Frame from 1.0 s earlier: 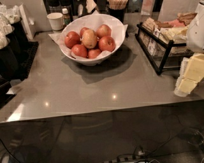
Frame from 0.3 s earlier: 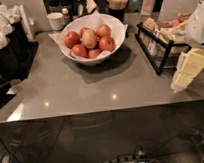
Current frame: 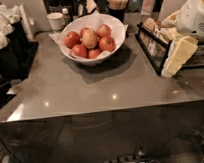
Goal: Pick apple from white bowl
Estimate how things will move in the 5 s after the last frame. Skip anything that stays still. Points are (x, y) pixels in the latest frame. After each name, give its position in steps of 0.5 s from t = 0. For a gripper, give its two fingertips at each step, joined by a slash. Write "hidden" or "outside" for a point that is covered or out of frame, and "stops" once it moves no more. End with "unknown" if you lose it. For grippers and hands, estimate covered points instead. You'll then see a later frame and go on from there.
robot gripper with yellow fingers: (165, 74)/(163, 23) (146, 53)/(143, 11) (137, 45)/(135, 5) (132, 43)/(131, 3) (121, 43)/(120, 6) (110, 42)/(109, 9) (105, 43)/(103, 12) (100, 45)/(98, 16) (92, 50)/(90, 23) (88, 48)/(88, 25) (87, 47)/(88, 30)

